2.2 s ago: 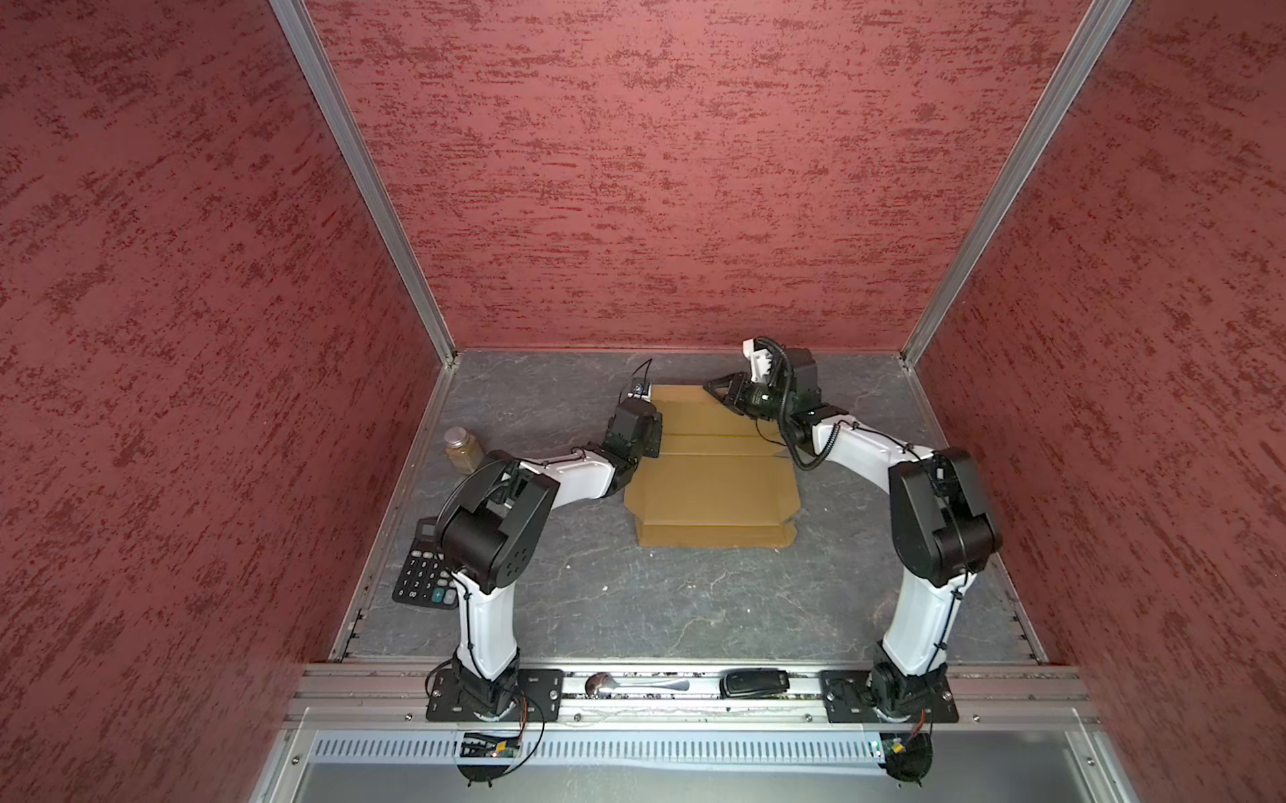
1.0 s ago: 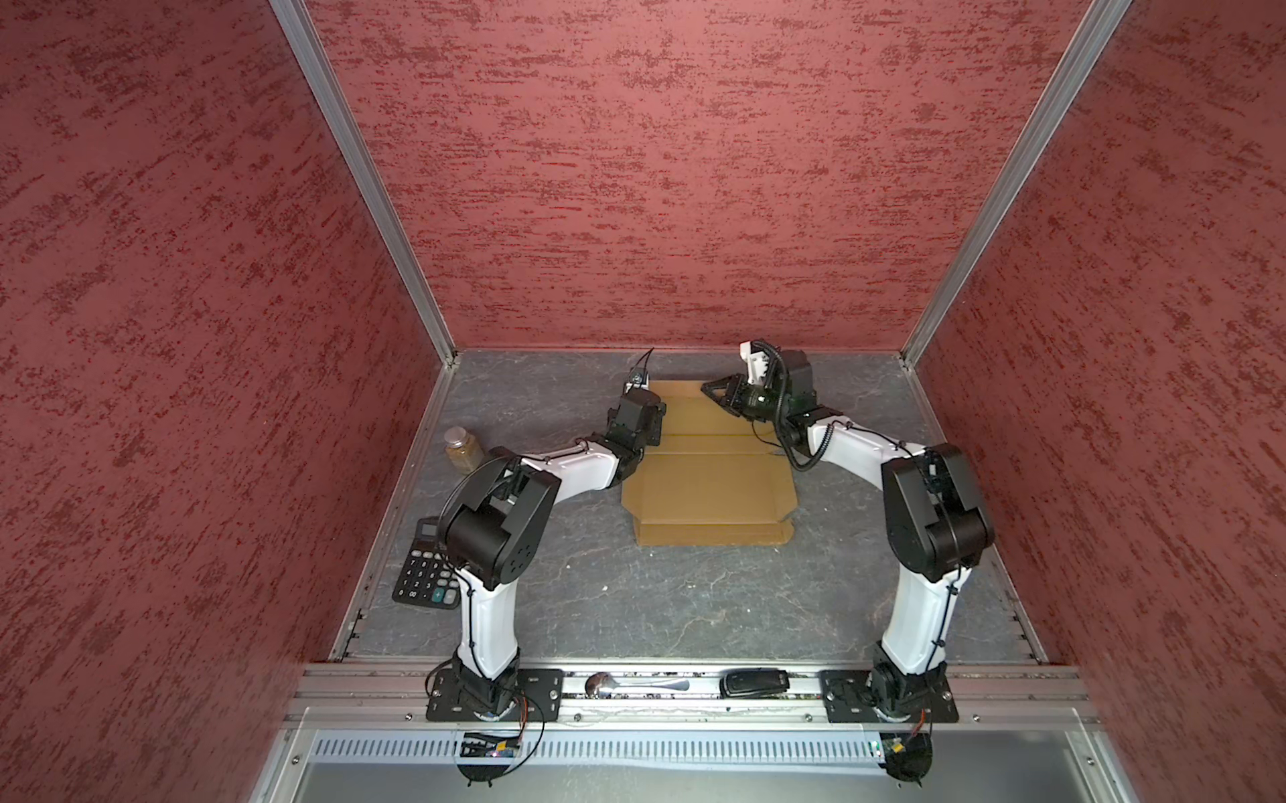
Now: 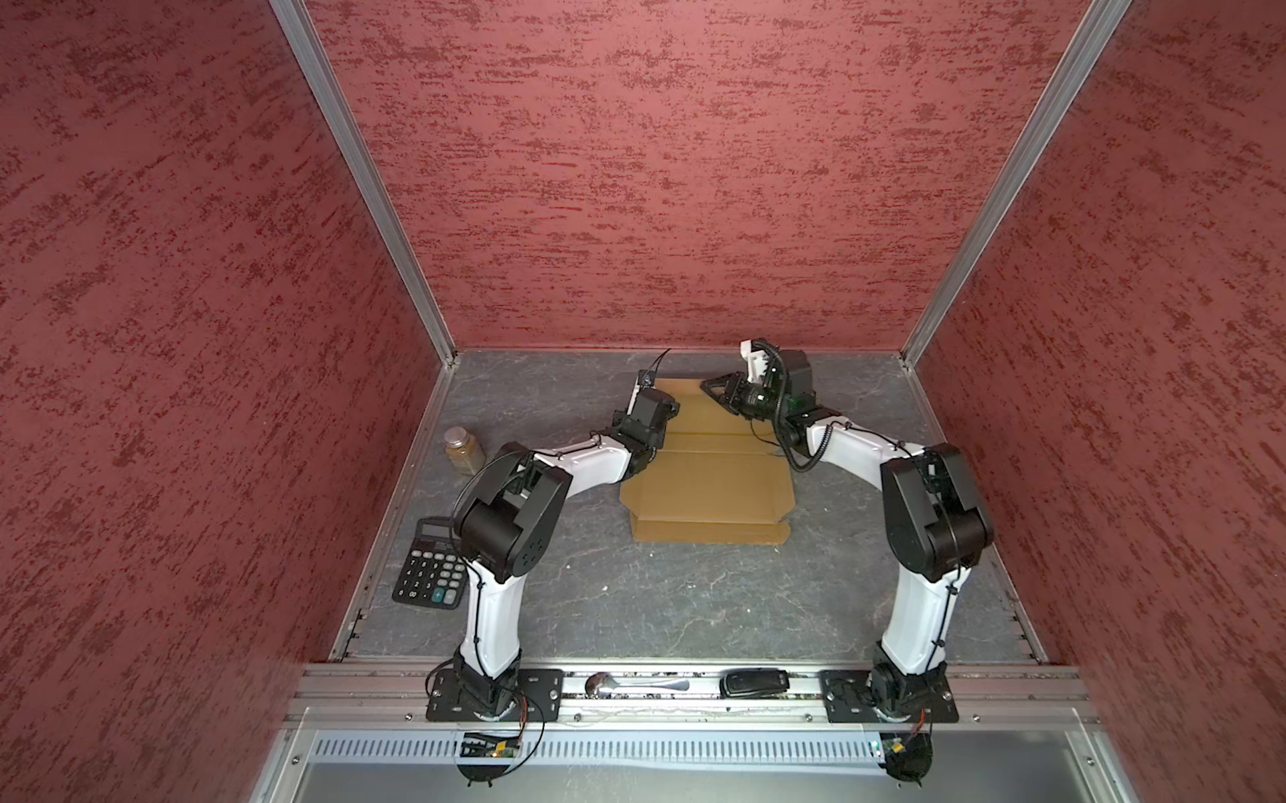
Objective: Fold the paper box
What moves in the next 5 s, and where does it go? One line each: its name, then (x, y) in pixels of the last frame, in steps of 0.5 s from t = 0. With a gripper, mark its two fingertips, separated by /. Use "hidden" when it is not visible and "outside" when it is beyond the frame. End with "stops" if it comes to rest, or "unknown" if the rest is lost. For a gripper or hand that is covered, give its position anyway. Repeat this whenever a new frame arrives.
robot's right gripper: (703, 383)/(705, 385) (703, 382)/(706, 384) (703, 381)/(707, 385) (710, 371)/(720, 379) (767, 356)/(788, 365) (762, 393)/(787, 401) (758, 394)/(780, 401) (760, 388)/(772, 393) (759, 385)/(777, 394) (776, 397)/(798, 404) (761, 432)/(785, 439)

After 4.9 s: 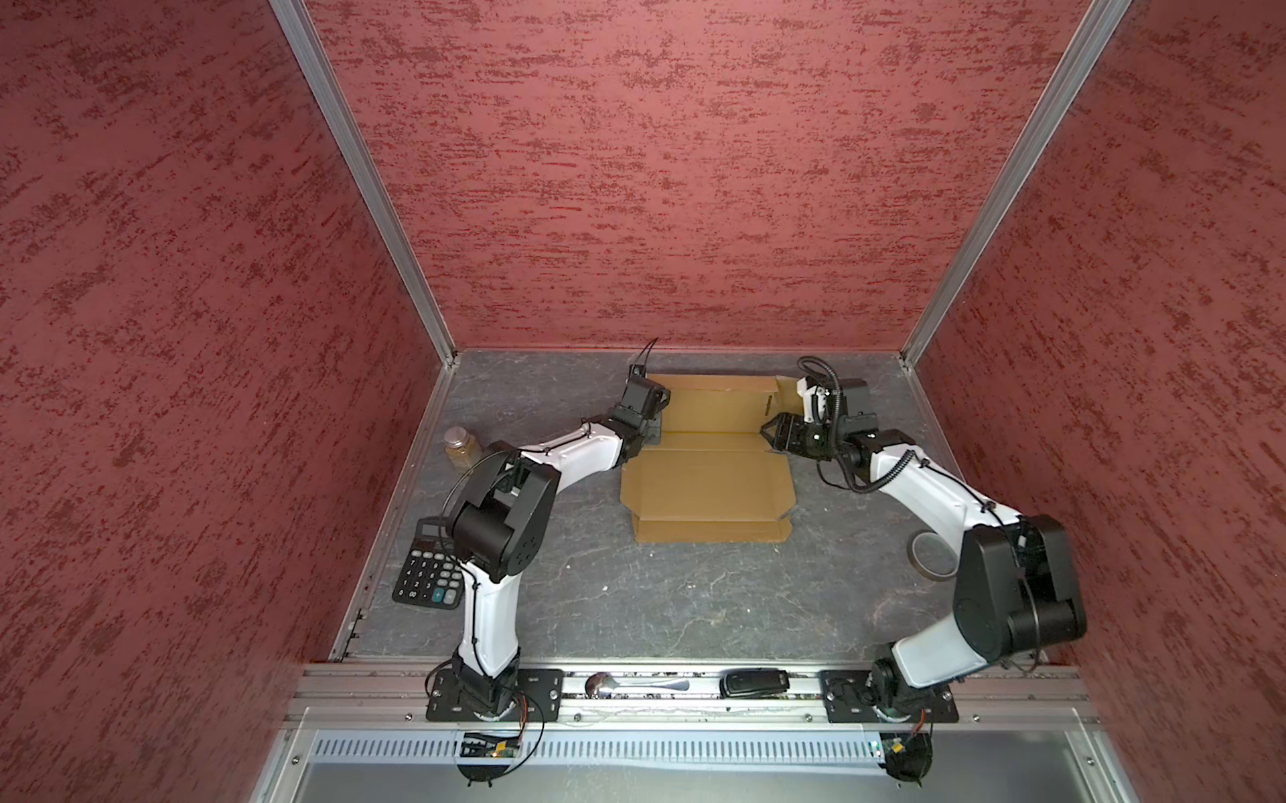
robot's right gripper: (763, 430)/(787, 436) (760, 440)/(786, 447) (764, 441)/(791, 449) (754, 436)/(777, 442) (750, 433)/(772, 437) (786, 419)/(813, 422) (827, 418)/(851, 426) (807, 410)/(829, 414) (801, 424)/(823, 426) (788, 417)/(809, 418) (779, 415)/(793, 416)

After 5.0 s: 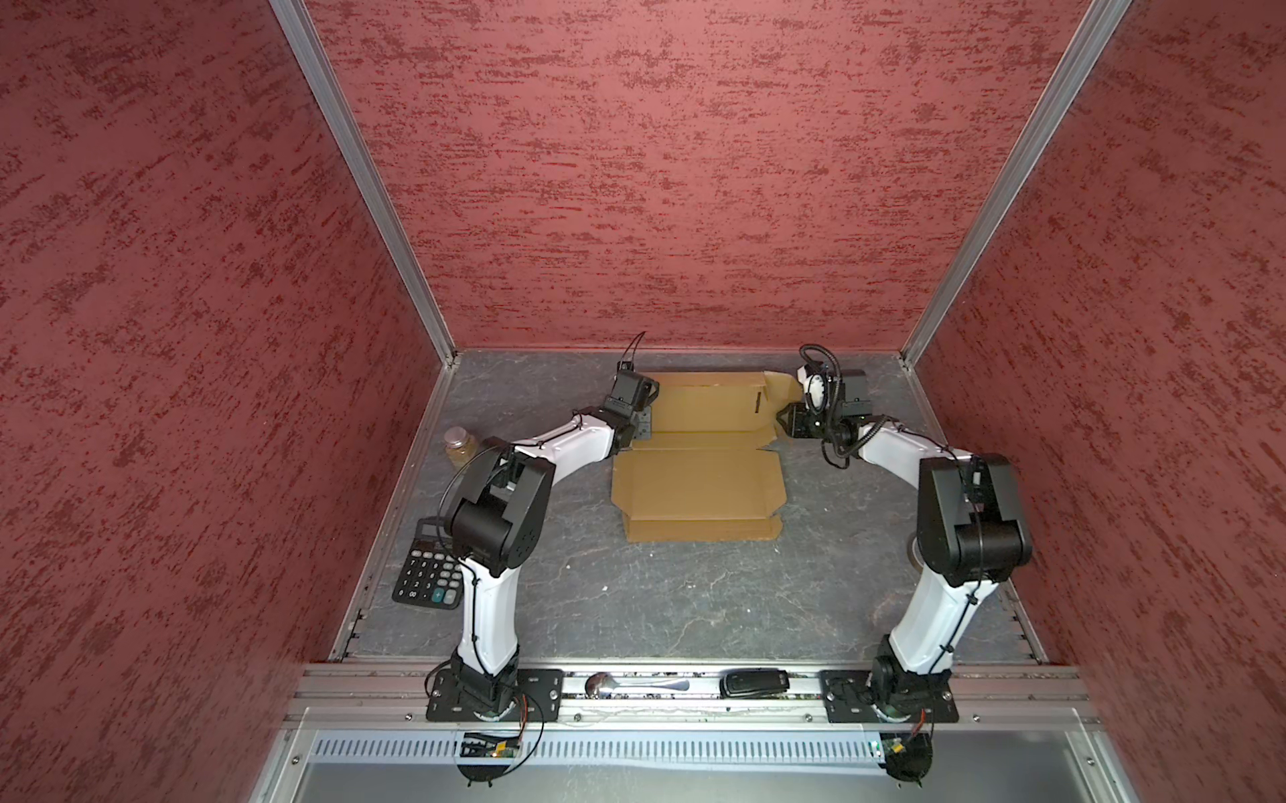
robot's right gripper: (779, 415)/(793, 416) (781, 411)/(786, 411) (774, 413)/(777, 414) (777, 410)/(781, 410) (780, 411)/(783, 411) (781, 409)/(783, 409) (782, 408)/(784, 407) (783, 402)/(785, 402) (780, 402)/(782, 402) (773, 421)/(775, 421) (766, 426)/(769, 426)

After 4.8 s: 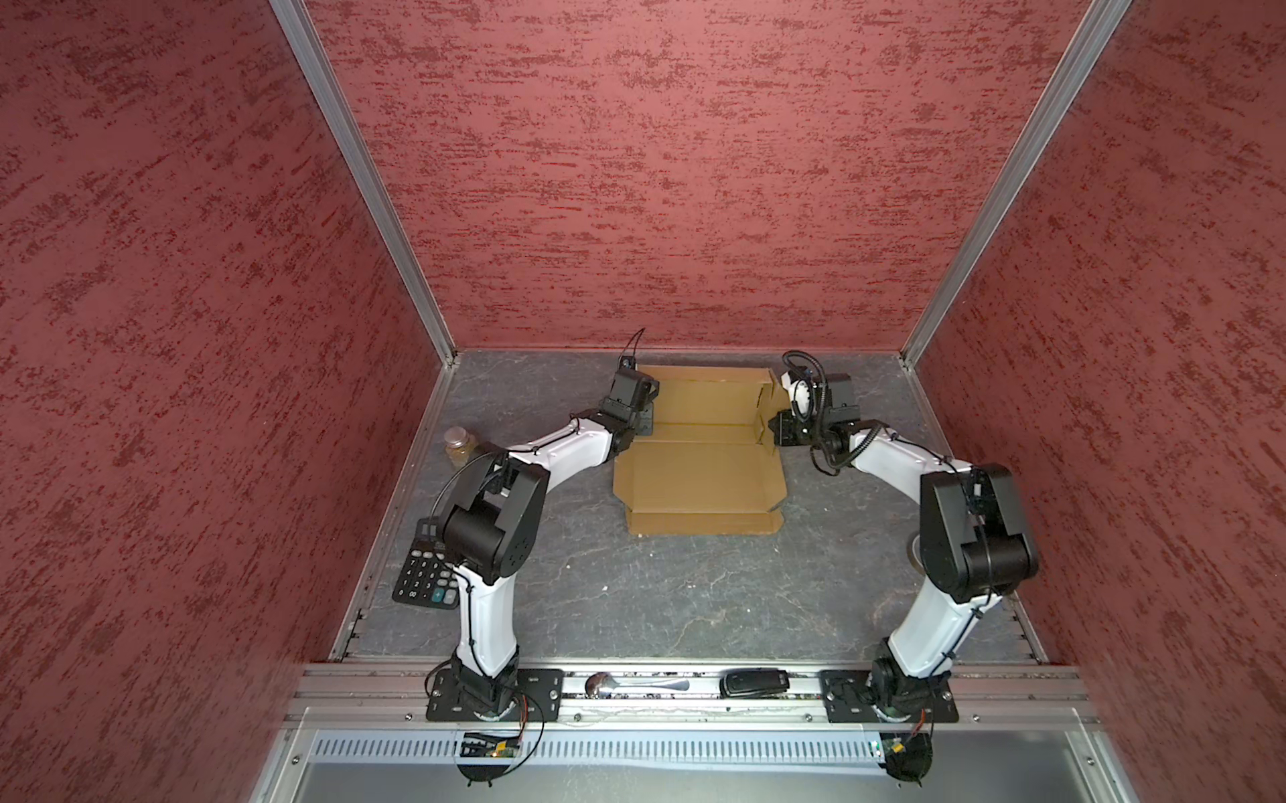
robot's right gripper: (769, 423)/(771, 423) (764, 425)/(767, 425) (760, 426)/(767, 426) (757, 426)/(770, 426) (755, 425)/(775, 424) (758, 415)/(783, 413) (799, 401)/(827, 402) (783, 426)/(805, 424) (768, 410)/(788, 406) (758, 408)/(777, 402) (752, 407)/(769, 402)

